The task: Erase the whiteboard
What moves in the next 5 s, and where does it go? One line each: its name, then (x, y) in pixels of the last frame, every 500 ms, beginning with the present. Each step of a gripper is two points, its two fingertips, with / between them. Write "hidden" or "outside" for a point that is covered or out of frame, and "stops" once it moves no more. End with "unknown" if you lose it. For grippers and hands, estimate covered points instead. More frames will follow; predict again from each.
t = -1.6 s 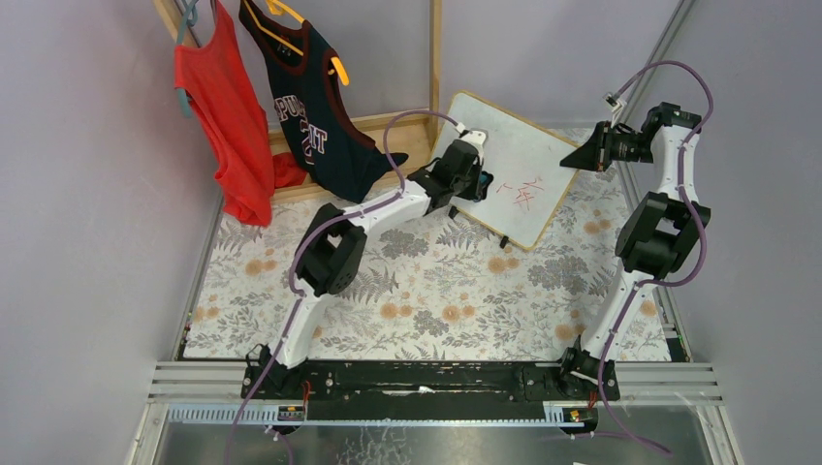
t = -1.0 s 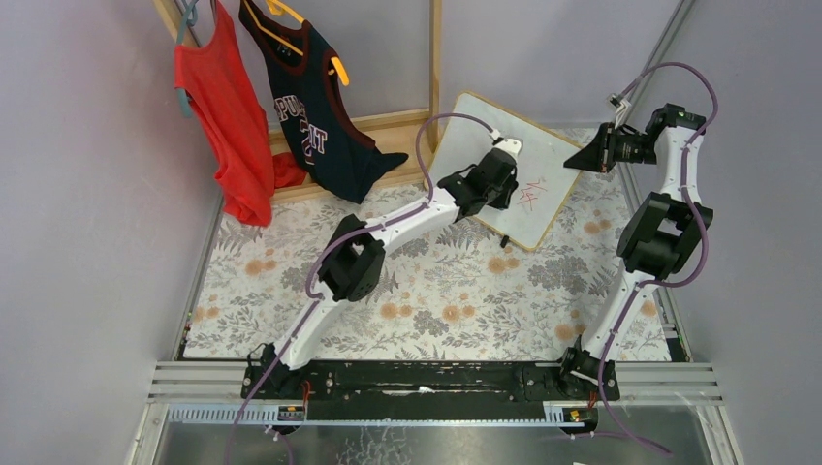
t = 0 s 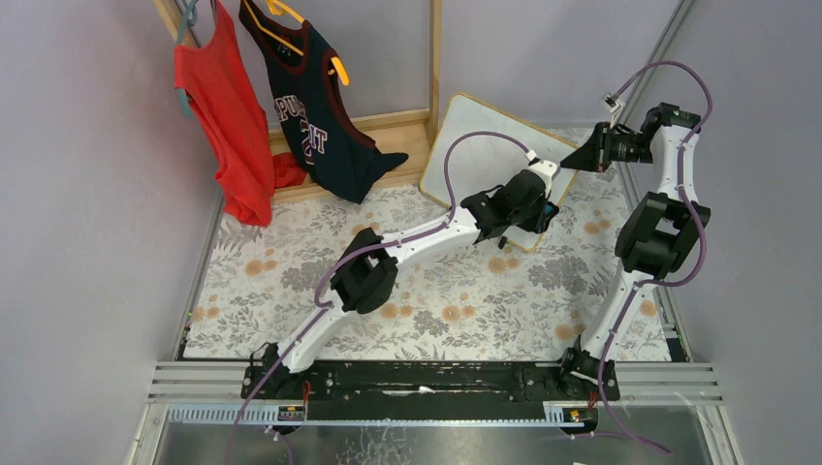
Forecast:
robot's left gripper: (533, 211)/(533, 211) (503, 185)/(503, 185) (513, 188)/(513, 188) (519, 191)/(519, 192) (499, 168)/(500, 168) (518, 180)/(518, 180) (519, 181)/(519, 182) (510, 171)/(510, 171) (532, 198)/(532, 199) (527, 192)/(527, 192) (497, 162)/(498, 162)

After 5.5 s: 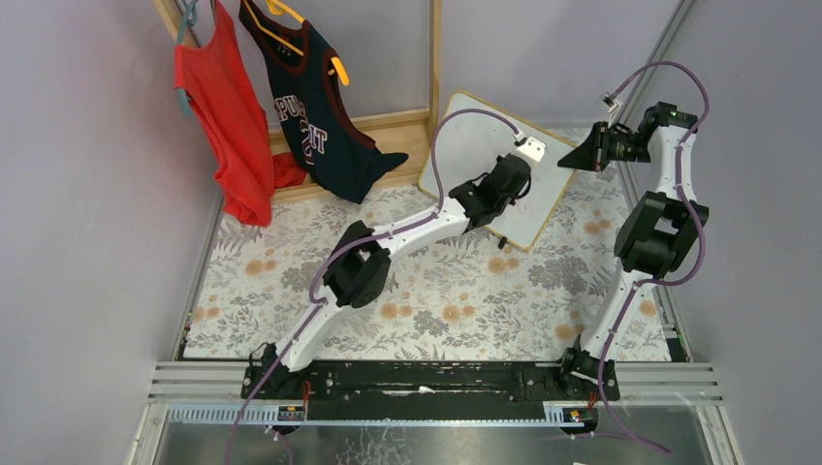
robot's left gripper: (502, 177)/(502, 177) (508, 195)/(509, 195) (527, 214)/(527, 214) (514, 215)/(514, 215) (498, 196)/(498, 196) (490, 187)/(491, 188) (507, 194)/(508, 194) (498, 199)/(499, 199) (457, 188)/(457, 188) (393, 213)/(393, 213) (379, 256)/(380, 256)

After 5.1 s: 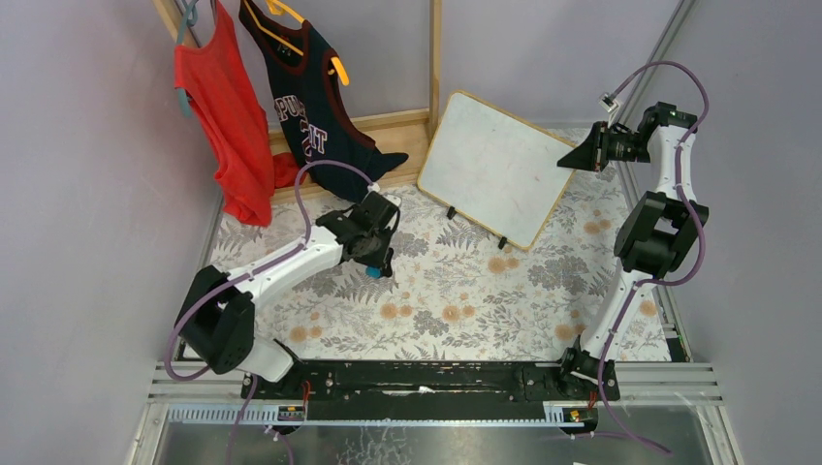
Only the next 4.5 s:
blue and black eraser: (380, 263) (375, 288) stops
robot's left gripper: (376, 261)/(378, 262) (371, 286)/(376, 287) (370, 287)/(381, 291) (367, 275)/(386, 280) (361, 253)/(386, 258) (356, 243)/(382, 246) (348, 227)/(374, 227) (332, 205)/(361, 201) (328, 193)/(360, 186) (328, 196)/(364, 187)
robot's right gripper: (555, 164)/(556, 164) (555, 165)/(556, 164) (555, 165)/(556, 165) (555, 165)/(556, 165) (552, 173)/(555, 172) (552, 175)/(558, 173) (570, 159)/(579, 157) (596, 185)/(613, 185) (598, 223)/(624, 227) (595, 230)/(631, 238)

